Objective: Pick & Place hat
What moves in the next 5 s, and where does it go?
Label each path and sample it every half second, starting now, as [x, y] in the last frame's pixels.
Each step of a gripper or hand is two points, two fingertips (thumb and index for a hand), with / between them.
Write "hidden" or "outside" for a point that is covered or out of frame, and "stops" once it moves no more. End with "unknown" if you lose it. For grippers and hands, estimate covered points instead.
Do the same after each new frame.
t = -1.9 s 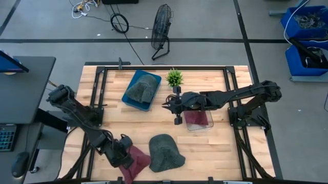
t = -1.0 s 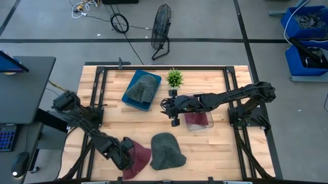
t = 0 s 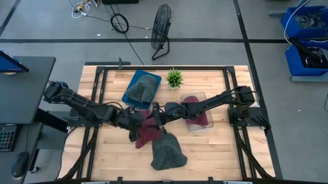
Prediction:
maroon cap: [148, 129] [151, 122] [152, 122] [159, 117] [186, 105] [195, 107] [193, 114] stops
robot's left gripper: [141, 126]/[142, 126] [146, 119]/[146, 119] [146, 119]/[146, 119] [145, 117]/[146, 121] [145, 115]/[146, 119] [145, 113]/[146, 116] [145, 108]/[147, 111] stops
robot's right gripper: [146, 126]/[144, 120] [147, 120]/[147, 115] [148, 116]/[148, 116] [152, 114]/[152, 113] [181, 94]/[181, 93] [195, 102]/[195, 102] [190, 108]/[189, 108] [189, 108]/[189, 108] [190, 107]/[190, 103] [200, 111]/[201, 107] [195, 118]/[195, 118]

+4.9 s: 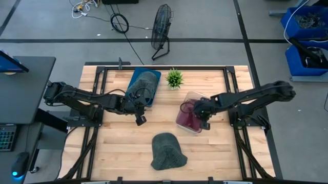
dark grey cap: [168, 152] [168, 152] [168, 152] [168, 152] [168, 152] [164, 144] [153, 123] [142, 102] [143, 91] [149, 85] [152, 86]
blue plastic bin: [142, 87] [142, 87] [142, 87] [142, 87] [142, 87] [142, 87] [142, 87] [142, 87] [146, 86] [151, 84] [153, 85]
robot's left gripper: [144, 107]/[146, 110] [144, 107]/[146, 110] [151, 121]/[152, 124] [159, 145]/[158, 149] [169, 145]/[167, 152] [166, 142]/[166, 150] [162, 145]/[162, 145] [141, 105]/[141, 105] [139, 83]/[139, 83] [149, 83]/[149, 84] [154, 83]/[154, 86]
robot's right gripper: [197, 117]/[197, 117] [194, 119]/[194, 119] [192, 115]/[192, 114] [185, 119]/[185, 115] [183, 120]/[183, 116] [182, 117]/[182, 113] [183, 117]/[182, 113] [181, 117]/[181, 113] [170, 109]/[171, 104] [164, 93]/[164, 93] [162, 93]/[162, 93]

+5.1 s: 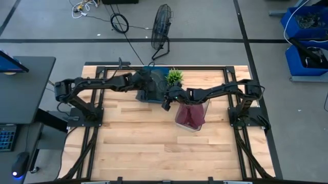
dark grey cap: [153, 86] [153, 86] [155, 85] [155, 85] [155, 85] [156, 84] [157, 84] [157, 86] [157, 88] [159, 88] [161, 89]
blue plastic bin: [154, 85] [155, 85] [157, 84] [158, 84] [158, 84] [159, 84] [161, 83] [160, 85] [161, 87] [163, 87] [163, 87]
small potted plant: [175, 78] [175, 78] [177, 78] [177, 78] [177, 78] [178, 78] [181, 78] [182, 81] stops
robot's left gripper: [155, 83]/[155, 87] [141, 85]/[143, 87] [147, 88]/[147, 88] [150, 88]/[150, 88] [135, 85]/[135, 85] [143, 90]/[143, 90] [151, 88]/[151, 88] [135, 91]/[135, 91] [142, 95]/[142, 95] [151, 94]/[151, 94] [147, 91]/[147, 92]
robot's right gripper: [162, 93]/[162, 93] [163, 92]/[163, 92] [164, 92]/[164, 92] [162, 95]/[162, 95] [165, 93]/[165, 93] [163, 91]/[163, 91] [164, 93]/[164, 93] [163, 95]/[163, 95] [157, 101]/[157, 101] [159, 100]/[159, 100] [156, 99]/[157, 98]

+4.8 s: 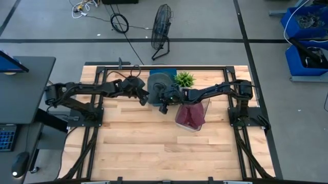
dark grey cap: [160, 88] [161, 89] [161, 89] [161, 89] [164, 87] [167, 86] [169, 85] stops
blue plastic bin: [163, 87] [163, 87] [163, 87] [164, 87] [164, 86] [166, 85] [169, 84] [172, 83] stops
small potted plant: [184, 81] [184, 81] [184, 81] [184, 81] [185, 81] [188, 81] [190, 81] stops
robot's left gripper: [149, 94]/[149, 94] [140, 93]/[140, 93] [140, 92]/[140, 92] [139, 92]/[139, 92] [138, 94]/[138, 94] [141, 92]/[141, 92] [150, 91]/[150, 91] [153, 90]/[153, 90] [151, 85]/[151, 85] [154, 90]/[154, 90] [168, 90]/[168, 90]
robot's right gripper: [158, 99]/[158, 99] [152, 101]/[152, 96] [154, 99]/[153, 93] [155, 98]/[154, 94] [155, 90]/[154, 90] [163, 90]/[163, 90] [165, 89]/[165, 88] [168, 91]/[168, 88] [172, 87]/[173, 82] [183, 93]/[184, 92] [179, 90]/[179, 90]

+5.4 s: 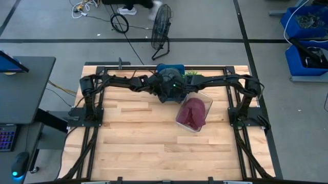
robot's left gripper: [166, 94]/[166, 94] [163, 94]/[163, 94] [165, 79]/[165, 79] [164, 81]/[164, 81] [159, 77]/[159, 77] [137, 77]/[137, 77] [122, 93]/[122, 93] [120, 97]/[120, 97] [124, 99]/[124, 99] [127, 97]/[127, 97] [128, 97]/[128, 97]
robot's right gripper: [178, 90]/[179, 90] [178, 95]/[179, 95] [180, 90]/[181, 89] [184, 89]/[185, 89] [193, 98]/[193, 97] [205, 96]/[205, 96] [207, 103]/[207, 103] [210, 106]/[210, 105] [206, 110]/[206, 109] [206, 103]/[207, 102] [206, 103]/[207, 102]

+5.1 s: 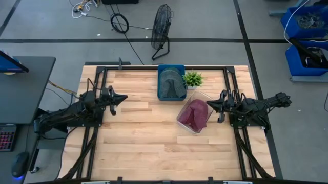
gloved hand: outside outside outside outside outside outside outside [3, 164]/[17, 159] [6, 164]/[18, 158] [9, 165]/[20, 158] [11, 165]/[21, 157]

